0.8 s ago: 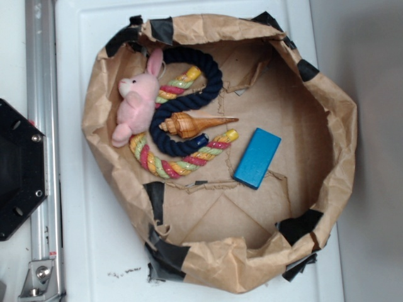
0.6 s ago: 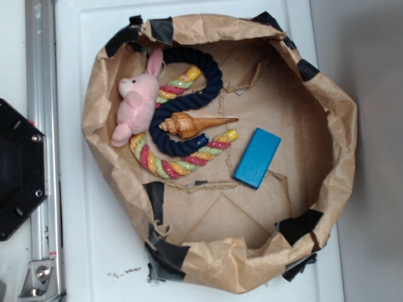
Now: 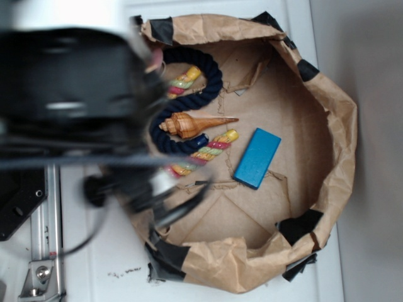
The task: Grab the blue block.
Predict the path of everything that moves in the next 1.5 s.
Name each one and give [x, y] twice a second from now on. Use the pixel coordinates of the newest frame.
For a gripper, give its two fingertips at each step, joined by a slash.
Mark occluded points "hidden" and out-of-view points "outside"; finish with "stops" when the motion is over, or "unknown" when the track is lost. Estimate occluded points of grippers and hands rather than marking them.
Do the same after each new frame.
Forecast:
robot's right gripper: [100, 107]/[142, 186] [252, 121]/[304, 167] [256, 138]/[297, 179] [241, 155]/[275, 196]

